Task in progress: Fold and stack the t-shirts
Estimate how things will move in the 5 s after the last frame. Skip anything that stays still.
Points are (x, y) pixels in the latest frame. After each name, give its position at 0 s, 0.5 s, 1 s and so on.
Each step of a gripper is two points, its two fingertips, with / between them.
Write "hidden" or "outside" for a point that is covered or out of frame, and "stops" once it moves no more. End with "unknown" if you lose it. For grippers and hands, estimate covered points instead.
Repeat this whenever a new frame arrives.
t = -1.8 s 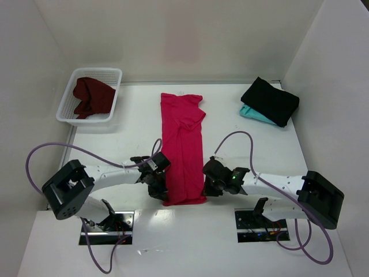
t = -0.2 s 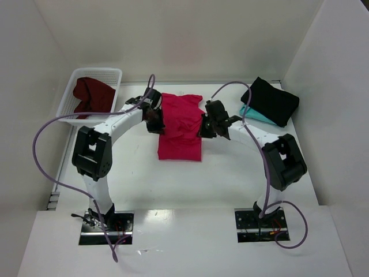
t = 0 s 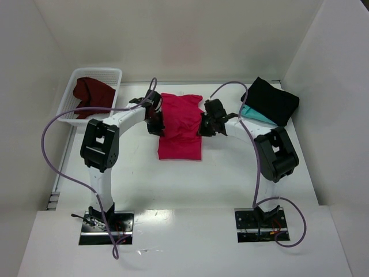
robot's left gripper: (163, 136)/(163, 136) (161, 126)/(168, 125) (162, 117)/(163, 117) (165, 144)/(171, 143) (168, 132)/(175, 131) (166, 119)/(173, 118) (164, 110)/(170, 109) (171, 138)/(177, 138) (174, 123)/(182, 122) (164, 120)/(178, 118) (153, 142)/(167, 140)
robot's right gripper: (198, 134)/(198, 134) (191, 124)/(202, 126) (197, 115)/(197, 115) (192, 145)/(194, 145) (185, 137)/(189, 137) (190, 122)/(193, 123) (196, 119)/(198, 119) (192, 126)/(200, 126) (190, 128)/(201, 129) (193, 132)/(206, 133) (190, 154)/(204, 155)

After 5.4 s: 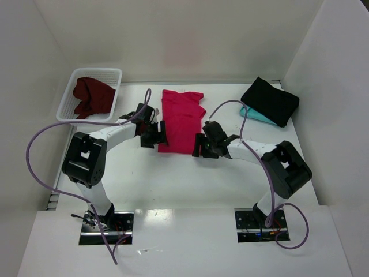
pink-red t-shirt: (181, 122) (181, 122) (182, 123) (181, 133) (181, 147) (179, 142) (176, 139) (178, 138) stops
robot's left gripper: (155, 147)/(168, 145) (158, 150)/(169, 148) (164, 152)/(165, 152) (165, 165)/(165, 165) (168, 180)/(168, 180) (162, 153)/(162, 153) (156, 129)/(156, 129) (160, 125)/(160, 125) (147, 121)/(161, 118) (163, 119)/(164, 119) (170, 147)/(170, 147)
robot's right gripper: (193, 155)/(205, 156) (193, 153)/(199, 154) (196, 154)/(196, 154) (199, 165)/(199, 165) (205, 173)/(205, 173) (203, 149)/(203, 149) (195, 125)/(195, 125) (197, 125)/(197, 125) (198, 124)/(211, 125) (193, 114)/(193, 114) (176, 132)/(177, 132)

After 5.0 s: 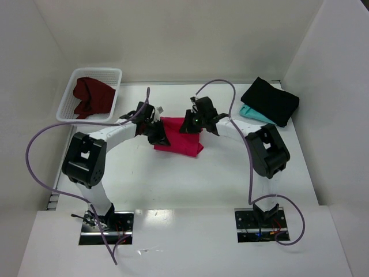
pink-red t-shirt: (178, 136) (179, 136) (180, 135) (177, 136) (177, 136) (175, 135) (175, 134) (175, 134) (172, 134) (195, 118) (219, 101)
robot's left gripper: (169, 144)/(170, 144) (171, 149)/(171, 149) (170, 150)/(170, 150) (163, 134)/(172, 131) (163, 124)/(171, 121) (156, 124)/(165, 120) (149, 112)/(163, 108) (145, 131)/(160, 126) (144, 130)/(158, 125) (140, 131)/(154, 126) (139, 134)/(153, 129)
robot's right gripper: (179, 131)/(180, 131) (171, 126)/(172, 126) (174, 120)/(175, 120) (187, 100)/(196, 102) (198, 134)/(207, 136) (193, 140)/(201, 143) (189, 141)/(203, 145) (184, 136)/(195, 139) (183, 138)/(184, 138) (192, 128)/(192, 128) (227, 87)/(227, 87)

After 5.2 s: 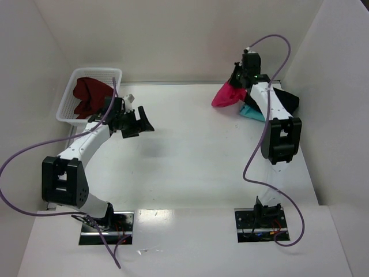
pink-red t-shirt: (229, 95) (250, 83) (252, 58) (258, 74) (264, 92) (275, 95) (279, 97) stops
robot's right gripper: (230, 82)/(230, 82) (258, 72)/(258, 72) (261, 46)/(261, 46) (270, 89)/(270, 89) (276, 104)/(276, 104) (289, 86)/(291, 87) (282, 94)/(293, 100) (267, 72)/(285, 79) (263, 82)/(271, 84) (263, 92)/(271, 94) (267, 91)/(267, 91)

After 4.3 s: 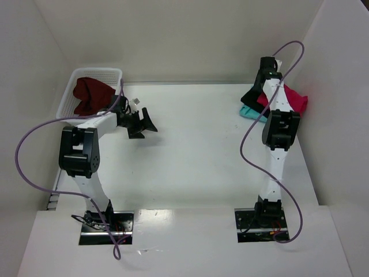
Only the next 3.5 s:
pink-red t-shirt: (283, 99) (283, 99) (280, 96) (273, 94) (265, 92) stops
robot's right gripper: (259, 91)/(271, 94) (267, 94)/(268, 94) (268, 80)/(268, 80) (258, 79)/(258, 79) (249, 80)/(255, 82) (246, 84)/(262, 89) (268, 74)/(279, 79) (271, 97)/(276, 100)

